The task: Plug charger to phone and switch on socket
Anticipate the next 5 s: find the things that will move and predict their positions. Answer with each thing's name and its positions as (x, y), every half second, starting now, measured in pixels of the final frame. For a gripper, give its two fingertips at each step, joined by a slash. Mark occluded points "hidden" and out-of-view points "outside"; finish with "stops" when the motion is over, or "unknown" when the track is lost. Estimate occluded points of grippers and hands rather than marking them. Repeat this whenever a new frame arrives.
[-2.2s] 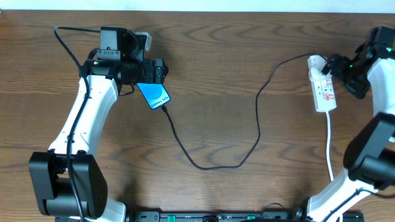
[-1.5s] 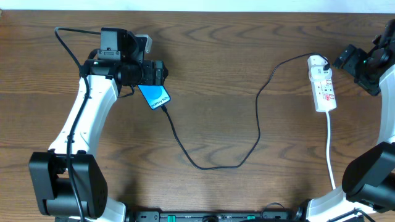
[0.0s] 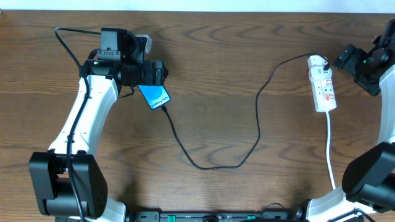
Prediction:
robot's left gripper: (144, 70)/(168, 72) (141, 70)/(165, 72) (137, 64)/(163, 69) (134, 76)/(160, 85) (128, 89)/(157, 102) (123, 104)/(153, 116) (111, 116)/(142, 124) (102, 127)/(133, 128) stops

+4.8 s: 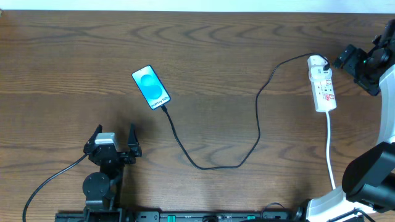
robot's right gripper: (337, 62)/(363, 82) (337, 62)/(363, 82) (337, 62)/(363, 82) (337, 62)/(363, 82) (323, 62)/(347, 79) (312, 78)/(336, 93) (307, 108)/(331, 121) (302, 112)/(328, 123) (295, 119)/(325, 128) (296, 126)/(328, 132) (293, 125)/(329, 127)

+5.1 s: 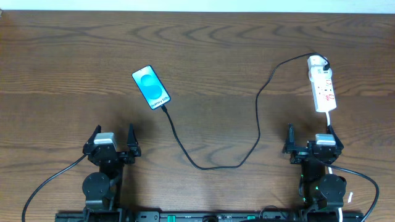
robot's right gripper: (292, 126)/(328, 127) (286, 127)/(321, 125) stops

